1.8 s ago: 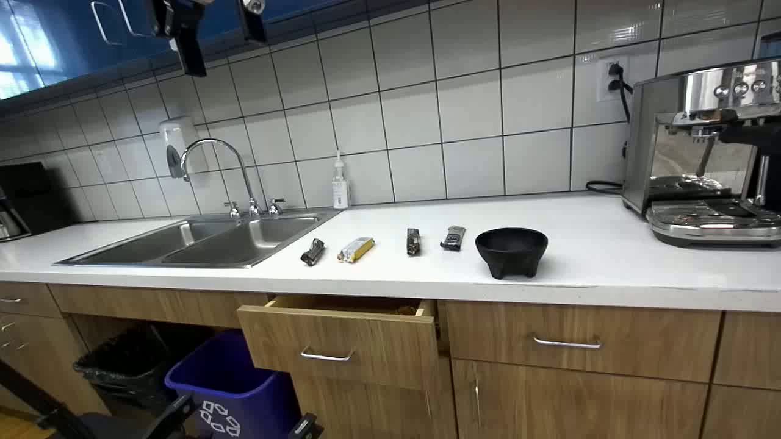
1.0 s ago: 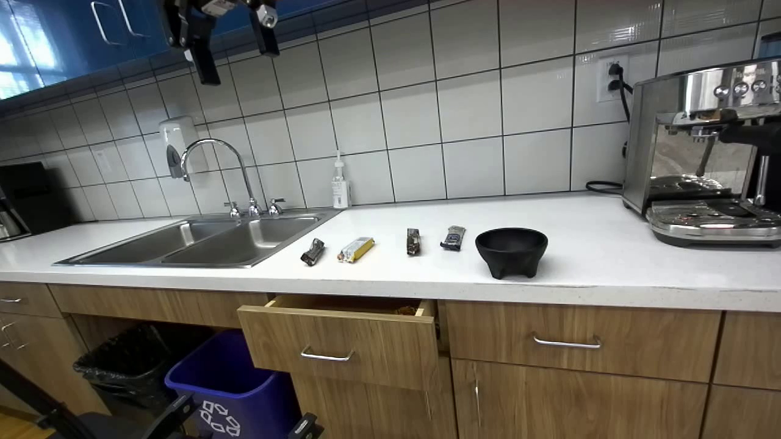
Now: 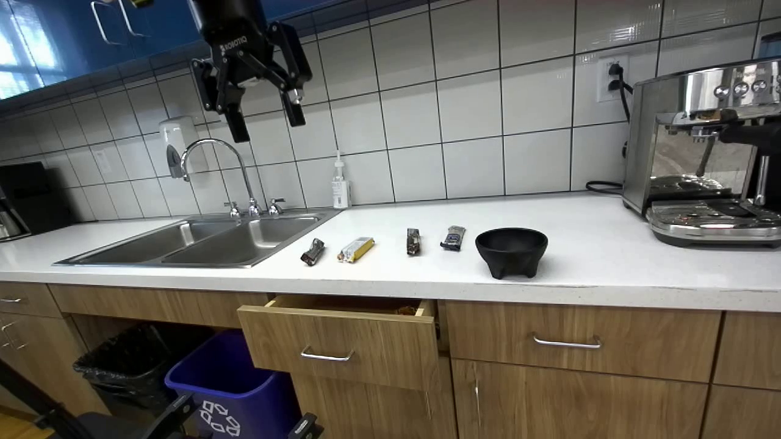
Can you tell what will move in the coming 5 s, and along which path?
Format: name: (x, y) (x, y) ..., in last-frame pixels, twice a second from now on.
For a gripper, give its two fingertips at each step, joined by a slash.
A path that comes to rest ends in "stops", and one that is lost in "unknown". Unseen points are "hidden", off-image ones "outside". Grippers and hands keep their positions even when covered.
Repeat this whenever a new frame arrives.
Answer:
gripper: (301, 126)/(247, 141) (309, 158)/(257, 170) (316, 191)/(267, 201) (322, 218)/(275, 226) (325, 241)/(282, 246) (330, 260)/(289, 265) (338, 273)/(297, 279) (344, 286)/(305, 292) (348, 295)/(310, 299) stops

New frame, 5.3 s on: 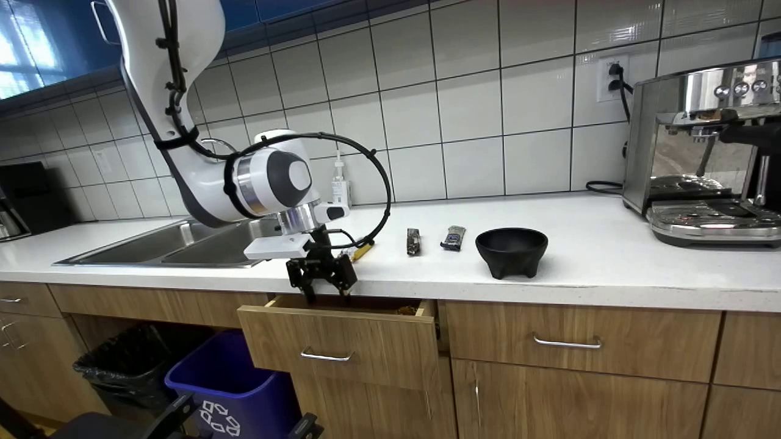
wooden drawer: (342, 340) (342, 340) (342, 340) (342, 340) (342, 340) (342, 340) (342, 340) (341, 341) (336, 346) (328, 354) (320, 362)
gripper: (347, 304)/(313, 304) (347, 309)/(313, 309) (347, 310)/(314, 310) (342, 310)/(310, 308) (339, 310)/(307, 308) (341, 307)/(308, 308) (341, 311)/(308, 312) (341, 312)/(307, 313) (337, 321)/(302, 322) (327, 335)/(291, 335) (316, 350)/(278, 351)

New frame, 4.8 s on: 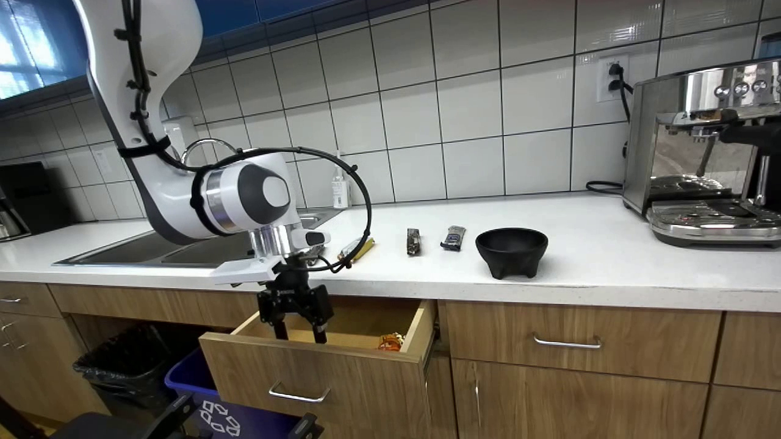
wooden drawer: (323, 360) (314, 367) stops
gripper: (321, 344)/(283, 344) (312, 356)/(272, 358) (307, 357)/(265, 360) (305, 336)/(261, 342) (308, 307)/(264, 314) (316, 278)/(272, 287) (330, 251)/(288, 261) (337, 235)/(299, 243) (346, 231)/(310, 238) (352, 233)/(319, 239) (358, 236)/(326, 241)

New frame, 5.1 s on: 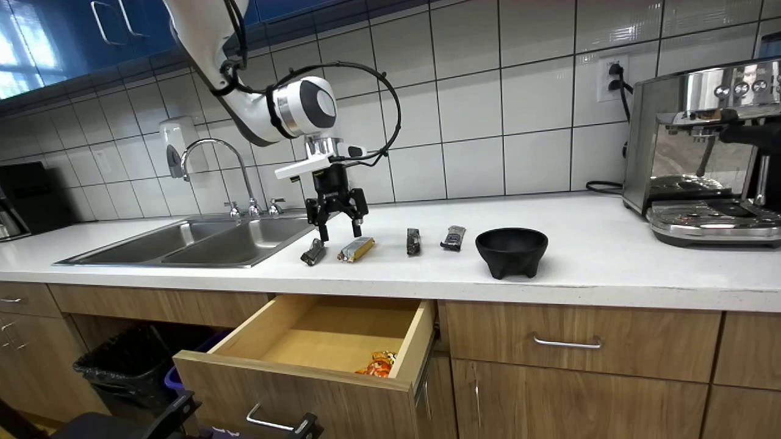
gripper: (358, 237)/(327, 242) (358, 239)/(327, 243) (360, 238)/(330, 242) (361, 238)/(331, 241) (369, 246)/(340, 248) (368, 249)/(339, 251) (367, 249)/(338, 250) (359, 253)/(344, 253) (358, 252)/(345, 252) (354, 251)/(341, 251) (348, 256)/(335, 255)

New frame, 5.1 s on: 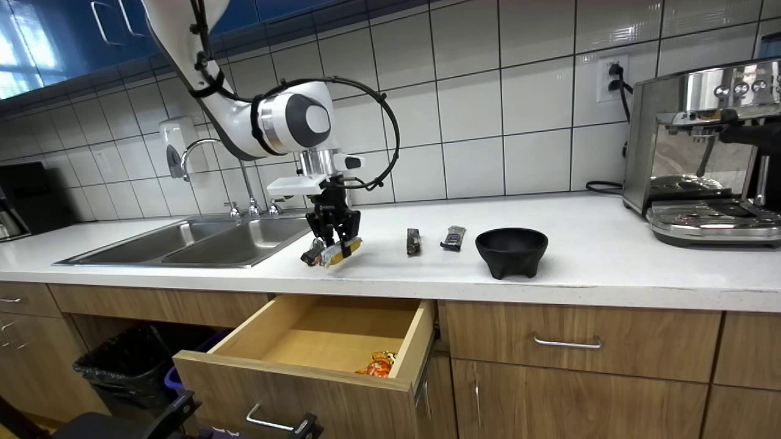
yellow and silver snack bar: (340, 251) (330, 259) (317, 273) (311, 288) (312, 303) (319, 317) (325, 333) (330, 349) (333, 357) (335, 365) (336, 368)
gripper: (347, 256)/(334, 256) (339, 264)/(325, 262) (326, 277)/(313, 275) (317, 296)/(306, 291) (317, 310)/(309, 304) (322, 326)/(315, 319) (326, 337)/(320, 329) (328, 343)/(322, 332) (327, 336)/(316, 318) (319, 324)/(308, 306) (318, 309)/(302, 295)

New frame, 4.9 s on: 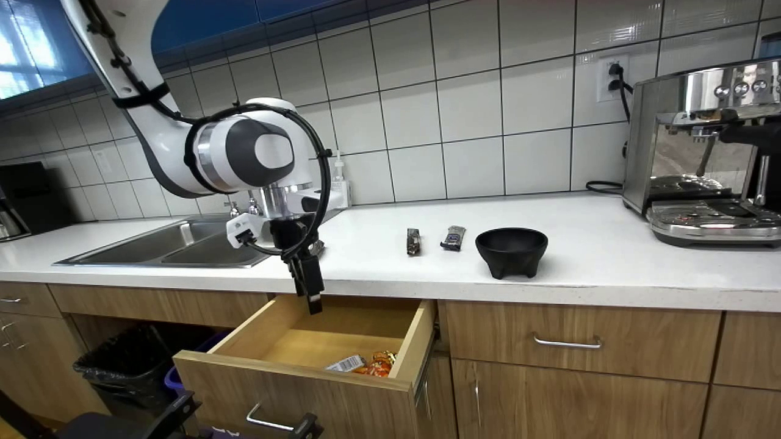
gripper: (317, 311)/(302, 296) (326, 295)/(304, 286) (331, 271)/(305, 266) (333, 253)/(305, 252) (335, 245)/(306, 246) (331, 242)/(301, 246) (330, 241)/(301, 246) (331, 243)/(303, 247) (332, 246)/(308, 250) (326, 249)/(317, 251) (326, 247)/(318, 248)

